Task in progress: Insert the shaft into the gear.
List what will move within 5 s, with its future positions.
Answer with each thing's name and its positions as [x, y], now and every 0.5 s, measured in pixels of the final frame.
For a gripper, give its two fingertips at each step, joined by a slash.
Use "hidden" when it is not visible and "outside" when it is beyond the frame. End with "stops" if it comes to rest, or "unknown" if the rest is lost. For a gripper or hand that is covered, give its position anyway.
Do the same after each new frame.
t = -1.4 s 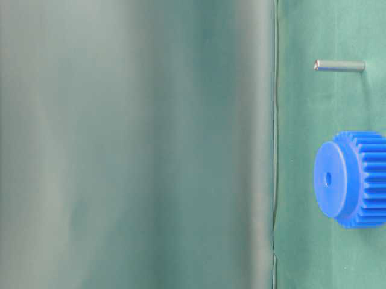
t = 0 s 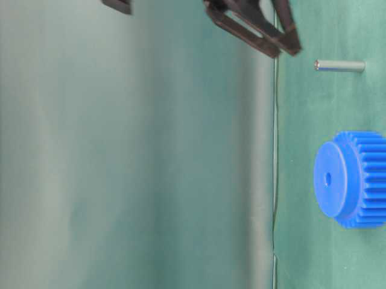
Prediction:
silver metal shaft: [340, 66] [340, 66] [339, 66] [309, 71] [279, 90] [276, 125] [273, 160] [271, 182] hidden hidden hidden
black robot gripper: [297, 53]/[276, 56] [323, 64]/[302, 66] [323, 69]/[311, 70] [291, 73]/[285, 75] [260, 92]/[255, 93] [257, 127]/[252, 128] [254, 163]/[250, 164] [267, 184]/[262, 185] [305, 183]/[300, 185] [328, 183]/[318, 182] [330, 185]/[308, 178]

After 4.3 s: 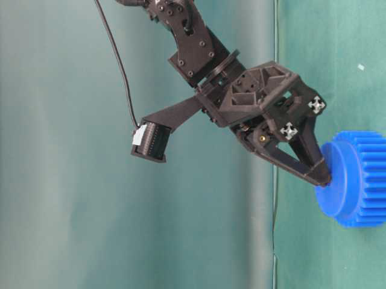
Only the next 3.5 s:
black robot gripper: [327, 183]/[322, 184] [329, 184]/[312, 180] [305, 183]/[283, 176] [250, 170]/[232, 166] [196, 104]/[183, 105] [134, 16]/[127, 15] outside outside

